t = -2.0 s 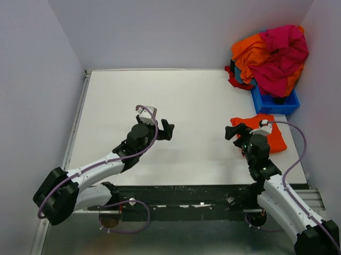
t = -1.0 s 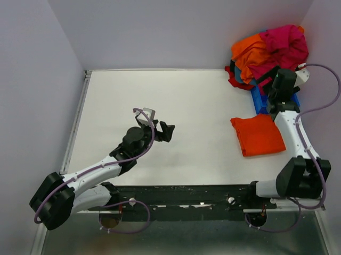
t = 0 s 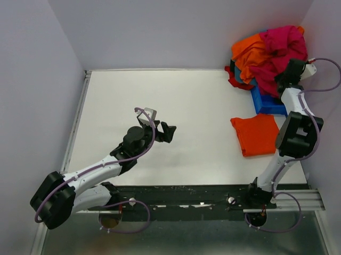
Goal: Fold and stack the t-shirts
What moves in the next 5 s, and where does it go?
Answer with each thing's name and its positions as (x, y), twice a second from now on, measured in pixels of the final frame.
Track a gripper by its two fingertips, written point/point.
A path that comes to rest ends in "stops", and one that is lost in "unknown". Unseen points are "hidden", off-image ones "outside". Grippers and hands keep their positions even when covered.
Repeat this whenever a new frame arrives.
magenta t-shirt: (280, 60) (262, 73) (232, 91) (179, 132) (179, 132) (176, 131) (174, 131) (177, 87) (151, 102) (152, 127) (155, 124)
robot's left gripper: (161, 121)/(176, 126) (161, 122)/(176, 127) (159, 120)/(174, 125) (155, 119)/(171, 123) (164, 122)/(178, 127) (179, 129)/(180, 129) (158, 114)/(158, 114) (129, 72)/(129, 72) (90, 61)/(90, 61) (146, 78)/(161, 76) (123, 93)/(140, 88)
robot's right gripper: (281, 78)/(281, 78) (276, 64)/(276, 64) (198, 41)/(198, 41) (199, 87)/(214, 84) (201, 120)/(213, 119) (202, 131)/(212, 132) (205, 123)/(205, 123) (222, 61)/(222, 61) (227, 77)/(227, 77) (199, 122)/(210, 123) (213, 129)/(219, 130)

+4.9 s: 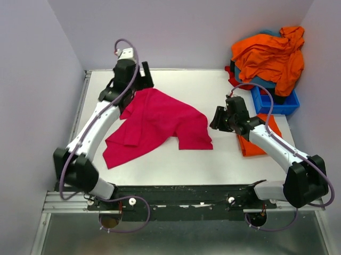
magenta t-shirt: (155, 124) (155, 124) (155, 124) (157, 124) (159, 124) (158, 124) (157, 124) (151, 123) (156, 120) (162, 120) (162, 120)
robot's left gripper: (133, 81)/(150, 78) (110, 129)/(125, 120) (103, 138)/(116, 128) (117, 139)/(128, 132) (120, 145)/(130, 138) (123, 144)/(132, 138) (123, 130)/(123, 130) (107, 79)/(107, 79) (129, 71)/(129, 71) (117, 81)/(128, 72) (98, 118)/(104, 111)
robot's right gripper: (211, 125)/(218, 126) (212, 143)/(218, 145) (214, 146)/(214, 146) (230, 129)/(230, 129) (227, 136)/(227, 136) (225, 136)/(225, 136) (225, 136)/(225, 136) (224, 136)/(224, 136) (235, 143)/(235, 143) (225, 146)/(225, 146) (223, 144)/(223, 144)

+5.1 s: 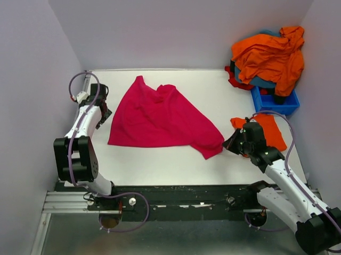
magenta t-shirt: (162, 120) (162, 120) (162, 120) (164, 110) (167, 95) (171, 80) (173, 71) (176, 60) (178, 50) (173, 75) (170, 106)
robot's left gripper: (98, 125)/(105, 118) (105, 143)/(110, 136) (108, 144)/(112, 139) (110, 141)/(110, 141) (103, 120)/(103, 120) (89, 64)/(89, 64) (51, 41)/(51, 41) (97, 70)/(97, 70) (85, 35)/(85, 35) (103, 104)/(103, 104) (107, 143)/(107, 143)
robot's right gripper: (223, 144)/(223, 144) (223, 143)/(223, 143) (223, 143)/(223, 143) (222, 144)/(222, 144) (216, 106)/(216, 106) (242, 40)/(242, 40) (288, 37)/(288, 37) (227, 43)/(227, 43) (253, 14)/(253, 14) (234, 92)/(234, 92) (233, 134)/(233, 134)

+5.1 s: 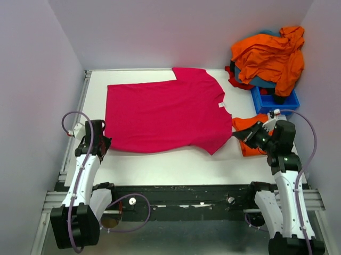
magenta t-shirt: (169, 112) (169, 108) (169, 106) (169, 104) stops
robot's left gripper: (107, 142)/(107, 142) (107, 131)/(107, 131) (105, 123)/(105, 123) (104, 119)/(104, 119) (105, 114)/(105, 114) (100, 115)/(106, 103) (106, 140)/(109, 130) (108, 142)/(111, 133) (109, 132)/(109, 132) (106, 130)/(106, 130) (105, 131)/(105, 131)
robot's right gripper: (234, 133)/(234, 133) (234, 108)/(234, 108) (224, 92)/(224, 92) (223, 85)/(223, 85) (221, 82)/(221, 82) (219, 80)/(224, 85) (220, 120)/(223, 123) (223, 123)/(225, 125) (223, 122)/(225, 124) (223, 123)/(226, 127) (225, 119)/(228, 123)

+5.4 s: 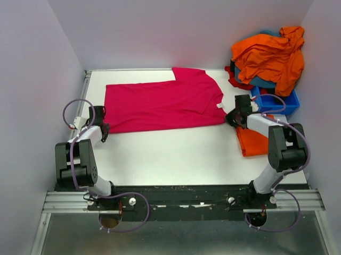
magenta t-shirt: (167, 103) (167, 101) (166, 102) (167, 117) (165, 109) (168, 123) stops
robot's left gripper: (105, 132)/(105, 132) (101, 122)/(101, 122) (98, 123)/(98, 123) (101, 144)/(101, 144) (95, 130)/(95, 130) (98, 147)/(98, 147) (91, 152)/(96, 138) (93, 123)/(102, 111) (97, 116)/(105, 105) (105, 143)/(111, 133) (105, 147)/(111, 137)
robot's right gripper: (226, 120)/(226, 120) (228, 111)/(228, 111) (230, 109)/(230, 109) (230, 135)/(230, 135) (229, 103)/(229, 103) (230, 145)/(230, 145) (229, 129)/(236, 135) (219, 93)/(227, 96) (214, 93)/(218, 94) (220, 134)/(224, 136) (227, 148)/(231, 150)

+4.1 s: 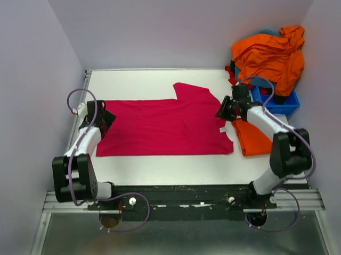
robot's left gripper: (104, 129)/(112, 118) (105, 147)/(111, 137) (105, 147)/(110, 137) (104, 148)/(110, 138) (104, 149)/(110, 139) (104, 149)/(110, 139) (104, 149)/(110, 139) (104, 135)/(113, 124) (105, 112)/(116, 104) stops
robot's right gripper: (216, 116)/(220, 118) (225, 142)/(230, 145) (227, 151)/(230, 153) (234, 155)/(234, 155) (232, 155)/(235, 158) (231, 153)/(233, 155) (239, 155)/(239, 155) (230, 125)/(239, 130) (214, 87)/(222, 89) (205, 84)/(213, 85) (203, 90)/(210, 91)

